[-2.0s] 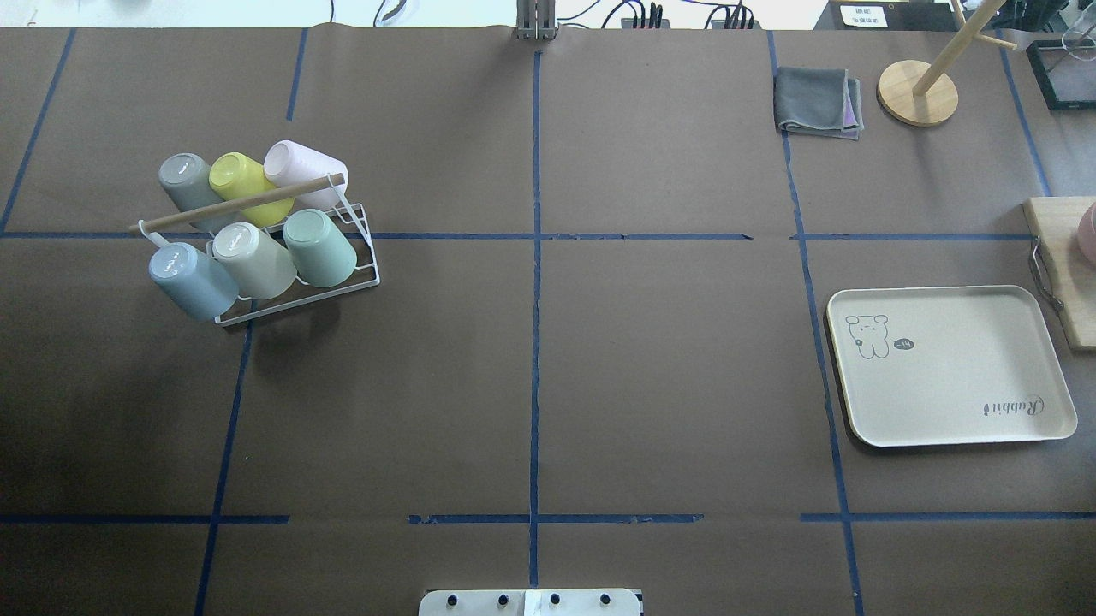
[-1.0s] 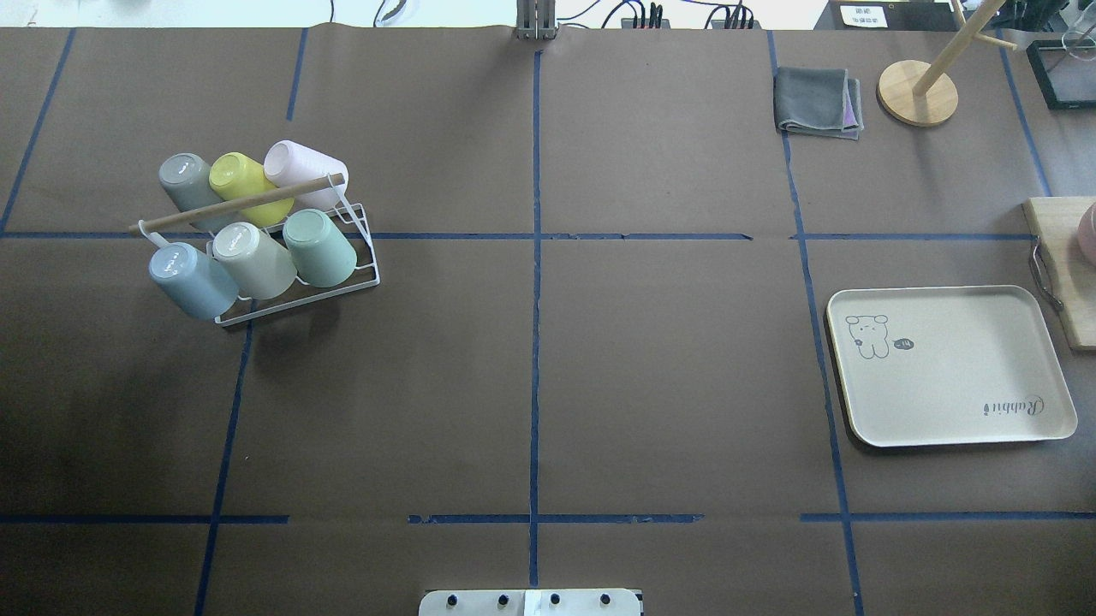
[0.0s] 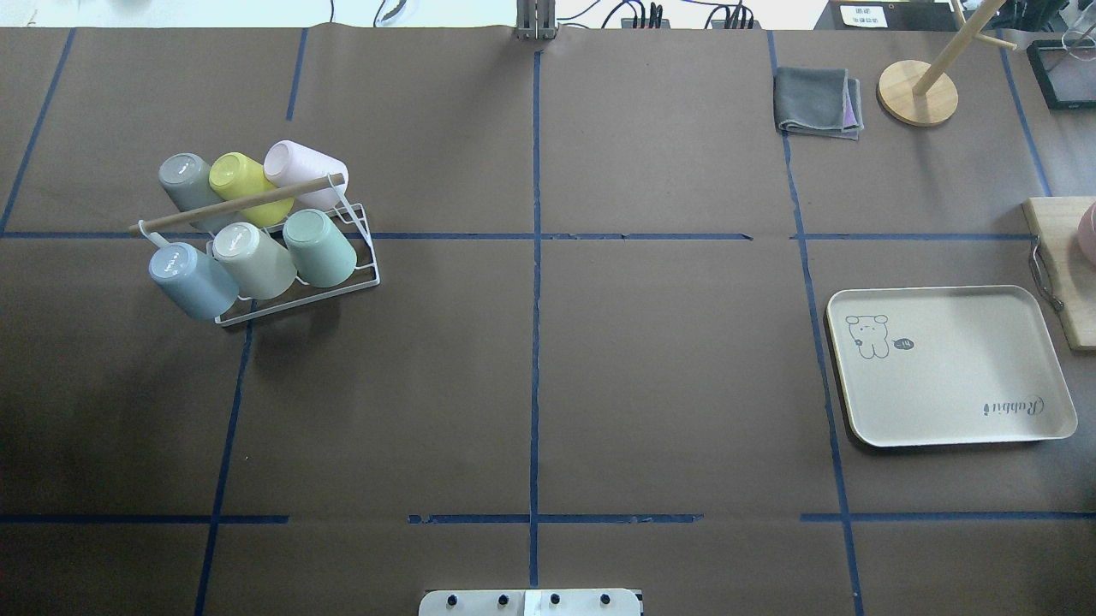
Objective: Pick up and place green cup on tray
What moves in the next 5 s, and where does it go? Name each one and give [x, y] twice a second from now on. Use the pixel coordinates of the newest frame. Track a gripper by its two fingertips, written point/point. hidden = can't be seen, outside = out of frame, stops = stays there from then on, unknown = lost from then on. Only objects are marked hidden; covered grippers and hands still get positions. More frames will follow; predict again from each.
cream rabbit tray: [950, 364] [950, 364] [950, 364] [952, 364] [953, 364] [952, 363] [939, 357] [883, 335] [778, 305] [650, 308] [560, 318]
robot's right gripper: outside [1068, 316]/outside [1042, 344]/outside [1034, 355]/[1087, 355] [1031, 361]/[1075, 361] [1039, 363]/[1056, 363] [1034, 353]/[1039, 353] [999, 333]/[1002, 333] [885, 299]/[887, 299] [741, 300]/[744, 300] [650, 317]/[653, 318]

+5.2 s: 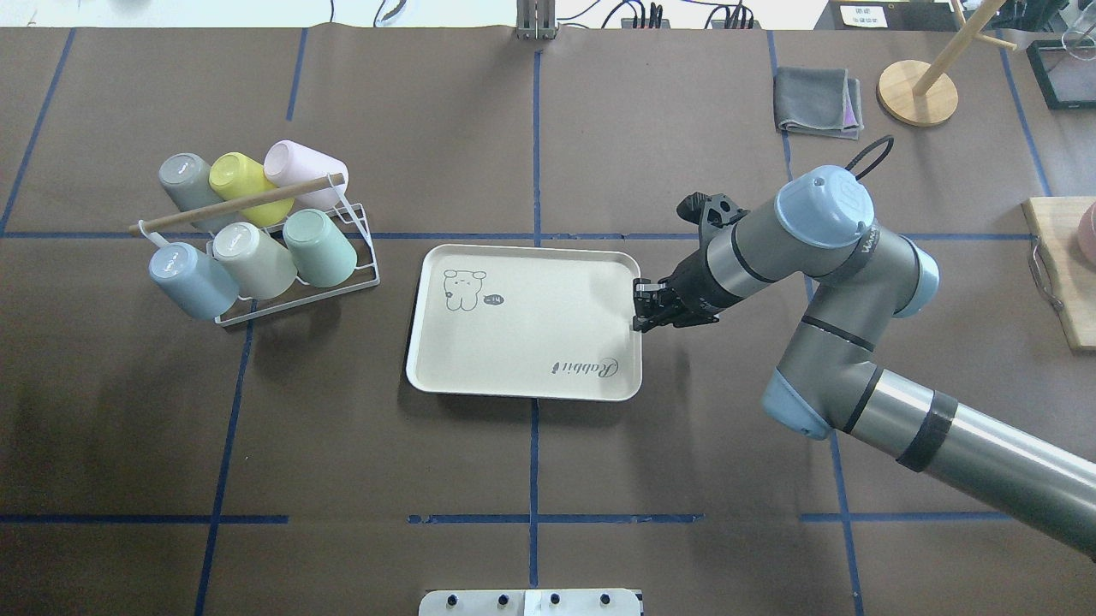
robot's left gripper: outside outside outside [28, 206]/[85, 236] [186, 231]/[232, 279] [236, 219]/[284, 281] [274, 244]/[312, 312] [305, 237]/[311, 313] [341, 226]/[320, 297] [369, 225]/[340, 291] [359, 229]/[325, 292]
robot's right gripper: [636, 325]/[639, 326] [620, 331]/[631, 334] [621, 298]/[665, 313] [661, 266]/[713, 287] [667, 265]/[718, 287] stops

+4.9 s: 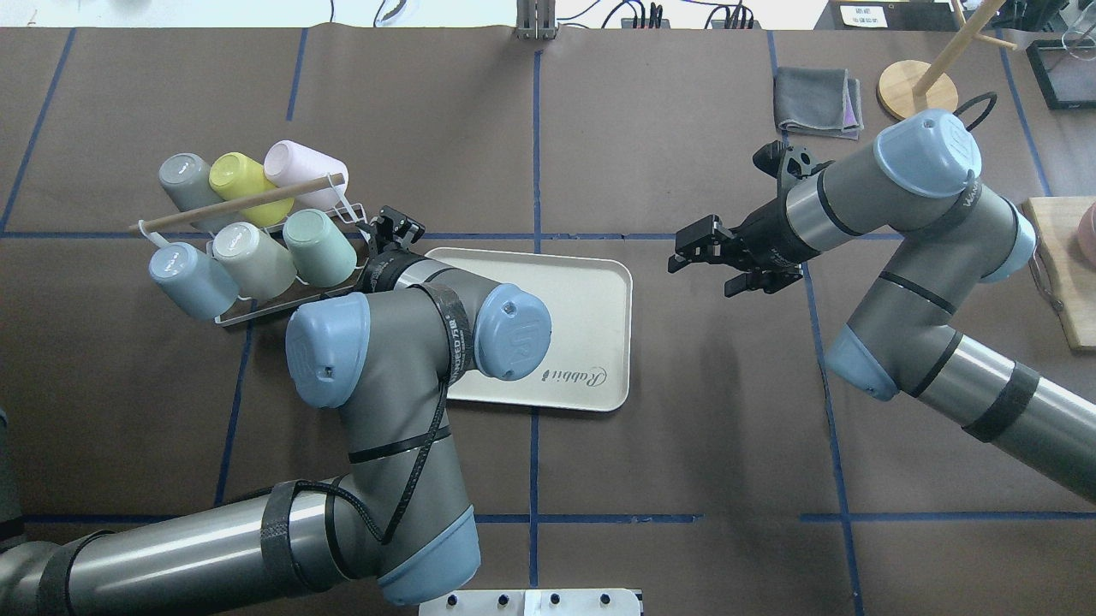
robot's left gripper: [361, 230]/[328, 294] [362, 224]/[318, 280] [362, 221]/[315, 273] [360, 225]/[314, 275] [353, 226]/[306, 273] [350, 230]/[302, 277] [351, 226]/[302, 271] [342, 227]/[292, 271] [341, 227]/[292, 270] [338, 225]/[293, 263] [334, 223]/[296, 255]

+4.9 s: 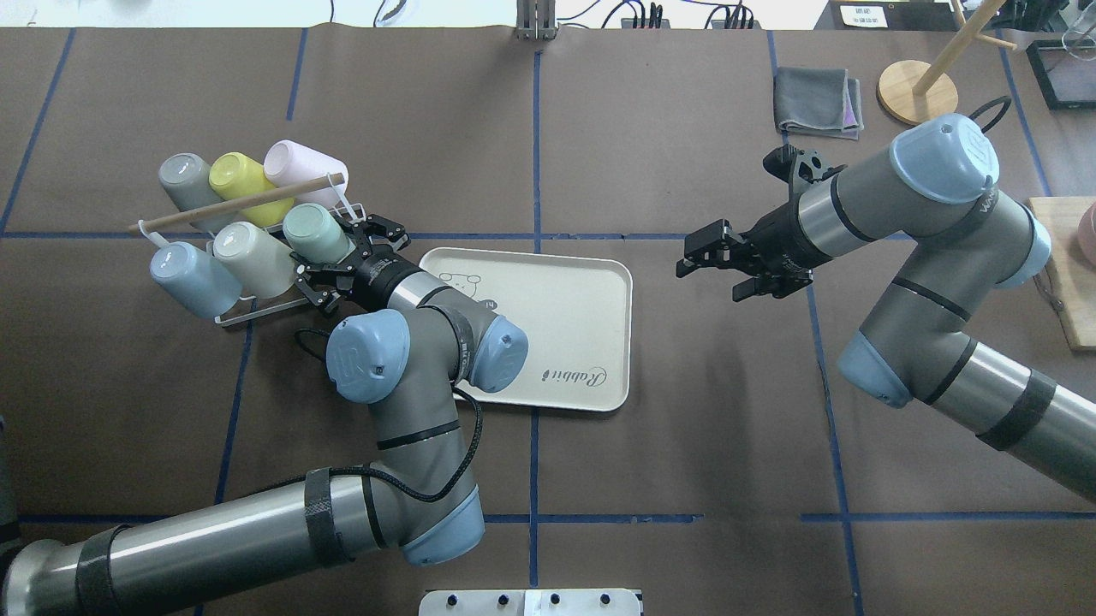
green cup: [318, 238] [311, 223] [304, 208] [318, 200] [378, 203] [446, 209] [489, 222] [502, 240] [508, 248] [518, 263] [526, 277]
robot's left gripper: [334, 224]/[296, 255] [330, 210]/[291, 243] [323, 195]/[281, 231] [343, 182]/[306, 226] [402, 182]/[394, 236] [441, 188]/[458, 238] [474, 203]/[503, 244] [486, 226]/[523, 261] [491, 232]/[530, 264] [502, 248]/[540, 279] [513, 264]/[550, 296]

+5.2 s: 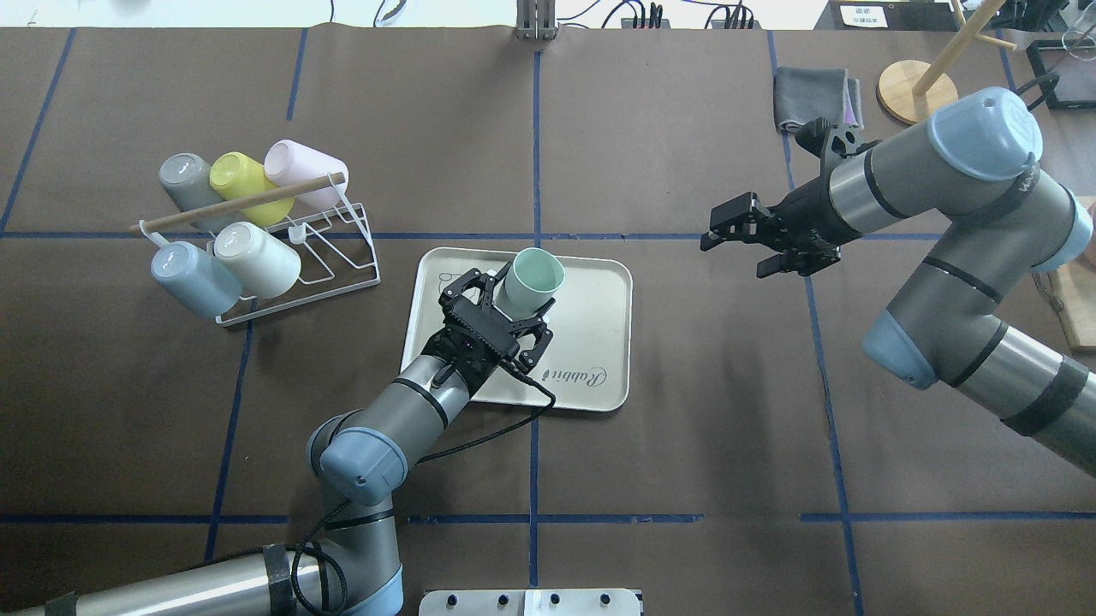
robot's left gripper: [514, 268]/[550, 300] [519, 272]/[556, 304] [521, 273]/[557, 305] [519, 273]/[555, 304] [516, 271]/[553, 304] [511, 270]/[553, 306] [508, 271]/[552, 309] [510, 263]/[558, 304] [506, 240]/[560, 286] [473, 163]/[527, 210] [384, 102]/[439, 146]
robot's right gripper: [704, 245]/[755, 270] [761, 203]/[820, 231] [779, 199]/[841, 225] [778, 200]/[841, 225] [778, 200]/[840, 225] [778, 201]/[841, 226] [779, 201]/[841, 226] [778, 202]/[840, 227] [778, 203]/[840, 228] [783, 201]/[845, 227] [792, 195]/[855, 220]

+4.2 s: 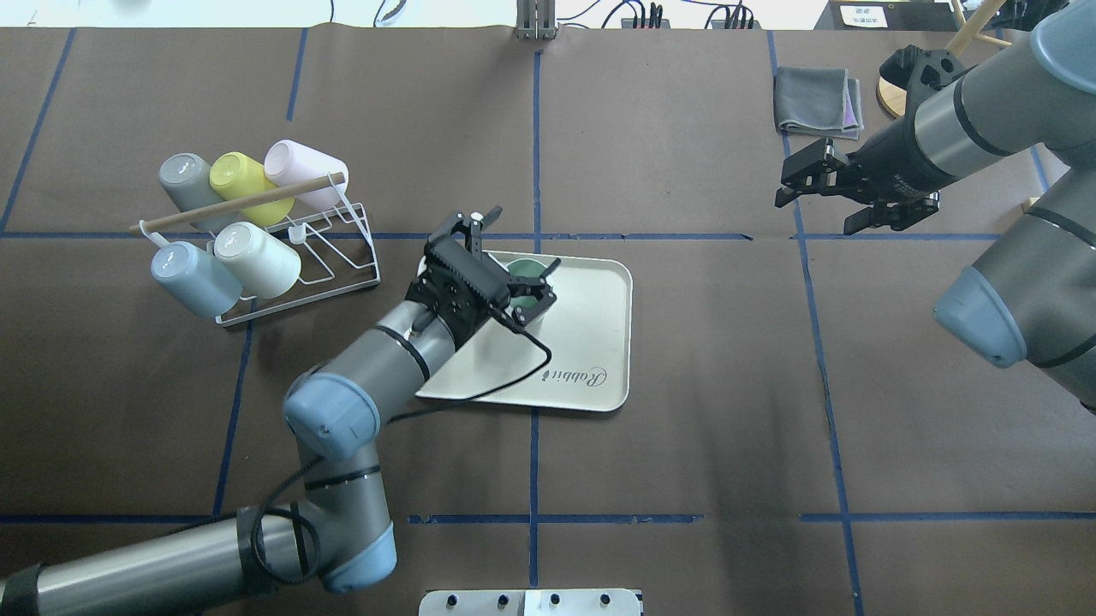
robot's left gripper: [502, 213]/[555, 261] [452, 140]/[506, 185] [324, 85]/[381, 129] [94, 69]/[162, 92] outside outside outside outside outside outside outside
robot's right gripper: [779, 203]/[841, 228] [787, 199]/[849, 224] [798, 190]/[860, 217] [849, 179]/[913, 200] [951, 194]/[1019, 205] [1070, 213]/outside outside outside outside stops

